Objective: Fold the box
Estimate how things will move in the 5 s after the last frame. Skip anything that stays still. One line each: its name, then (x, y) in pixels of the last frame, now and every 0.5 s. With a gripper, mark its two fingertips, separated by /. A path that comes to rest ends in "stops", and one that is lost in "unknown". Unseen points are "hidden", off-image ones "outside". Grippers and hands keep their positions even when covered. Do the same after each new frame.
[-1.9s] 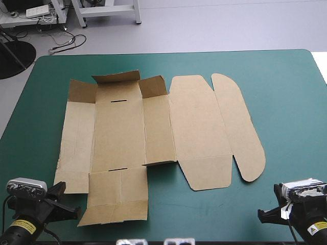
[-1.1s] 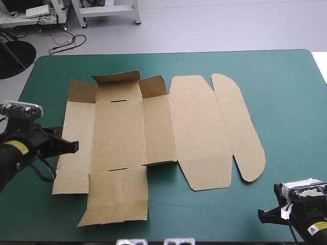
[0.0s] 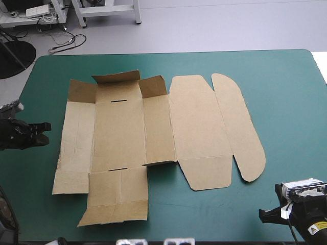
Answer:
brown cardboard box: (153, 140) (154, 140) (154, 139) (154, 136) (156, 135) (170, 143) (176, 153) (180, 160) (180, 162) stops
left gripper: (48, 141)/(51, 127) (64, 149)/(70, 139) (76, 151)/(82, 143) (79, 140)/(83, 135) (85, 129)/(88, 127) (106, 114)/(109, 118) (135, 84)/(136, 121) (154, 68)/(154, 121) (156, 82)/(156, 112) (157, 94)/(157, 105) (157, 94)/(157, 105)
right gripper: (260, 215)/(277, 187) (260, 215)/(277, 187) (260, 215)/(277, 187) (260, 215)/(277, 187) (260, 215)/(277, 187) (260, 215)/(277, 187) (261, 212)/(278, 184) (262, 194)/(278, 169) (262, 144)/(276, 129) (260, 99)/(271, 93) (248, 97)/(252, 95)

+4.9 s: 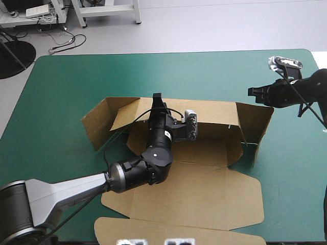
left gripper: (157, 94)/(157, 105) (157, 94)/(157, 105) (157, 94)/(156, 105) (156, 94)/(156, 105) (156, 94)/(156, 105) (157, 94)/(157, 105) (161, 93)/(161, 104) (165, 92)/(165, 103) (174, 97)/(180, 100) (175, 107)/(198, 107) (108, 71)/(166, 87)
right gripper: (249, 92)/(252, 91) (246, 119)/(248, 117) (238, 138)/(240, 134) (233, 146)/(239, 141) (230, 147)/(240, 140) (232, 137)/(242, 133) (234, 134)/(243, 132) (235, 133)/(244, 132) stops

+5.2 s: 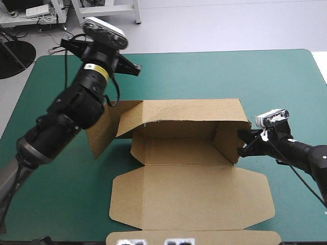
brown cardboard box: (183, 168) (181, 168) (184, 169) (185, 171) (185, 171) (185, 171) (185, 170) (183, 163) (179, 141) (167, 104) (157, 97)
left gripper: (63, 43)/(139, 70) (65, 78)/(71, 80) (68, 99)/(71, 101) (68, 102)/(71, 103) (75, 105)/(77, 107) (98, 116)/(100, 118) (102, 117)/(105, 119) (84, 105)/(87, 107) (48, 91)/(51, 92) (34, 84)/(37, 86) (54, 67)/(55, 69)
right gripper: (238, 133)/(246, 132) (240, 127)/(246, 127) (223, 112)/(231, 114) (215, 102)/(224, 102) (225, 99)/(236, 90) (218, 114)/(228, 118) (213, 118)/(223, 124) (209, 109)/(219, 115) (212, 81)/(220, 86) (222, 45)/(228, 49) (221, 35)/(225, 38)

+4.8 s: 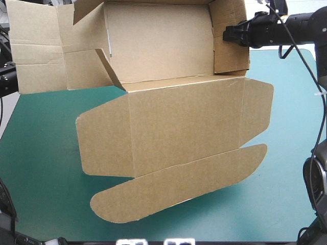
brown cardboard box: (155, 96) (160, 97) (165, 98) (168, 101) (167, 104) (165, 107) (159, 114) (159, 121) (175, 144) (172, 166) (171, 170)
left gripper: (47, 69)/(49, 71) (68, 63)/(69, 66) (88, 58)/(89, 61) (103, 60)/(104, 63) (106, 66)/(107, 69) (108, 72)/(109, 75) (100, 80)/(101, 83) (92, 86)/(95, 83) (121, 102)/(127, 100) (127, 121)/(140, 115) (132, 128)/(144, 122)
right gripper: (223, 35)/(228, 38) (215, 36)/(220, 39) (206, 37)/(211, 41) (201, 40)/(206, 44) (196, 44)/(203, 48) (189, 49)/(198, 52) (179, 56)/(191, 59) (178, 62)/(191, 65) (188, 80)/(201, 82) (193, 112)/(209, 117) (192, 119)/(207, 125)

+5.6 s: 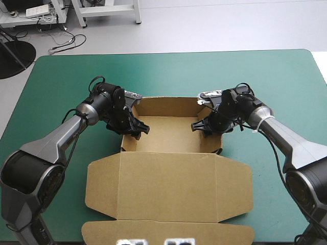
brown cardboard box: (169, 175) (170, 174) (169, 173) (169, 173) (169, 173) (176, 176) (203, 172) (237, 163) (271, 155) stops
left gripper: (138, 137)/(148, 130) (139, 135)/(149, 128) (142, 112)/(154, 104) (110, 87)/(123, 94) (75, 105)/(87, 125) (59, 160)/(70, 187) (52, 184)/(65, 212) (49, 188)/(62, 216) (45, 192)/(60, 219) (43, 191)/(59, 219) (52, 192)/(64, 225)
right gripper: (192, 127)/(205, 134) (193, 111)/(207, 117) (202, 103)/(217, 110) (204, 104)/(218, 112) (196, 113)/(210, 124) (194, 118)/(212, 128) (224, 115)/(242, 126) (270, 110)/(285, 122) (316, 105)/(326, 118) (315, 94)/(325, 106) (280, 117)/(296, 114)

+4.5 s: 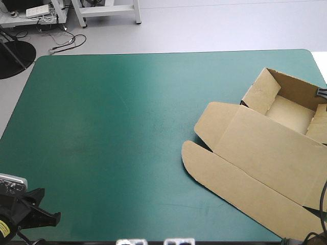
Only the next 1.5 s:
left gripper: (43, 191)/(59, 218) (51, 192)/(64, 224) (66, 201)/(74, 237) (69, 203)/(77, 238)
right gripper: (317, 92)/(326, 105) (282, 115)/(297, 112) (264, 185)/(279, 169) (259, 218)/(275, 197)

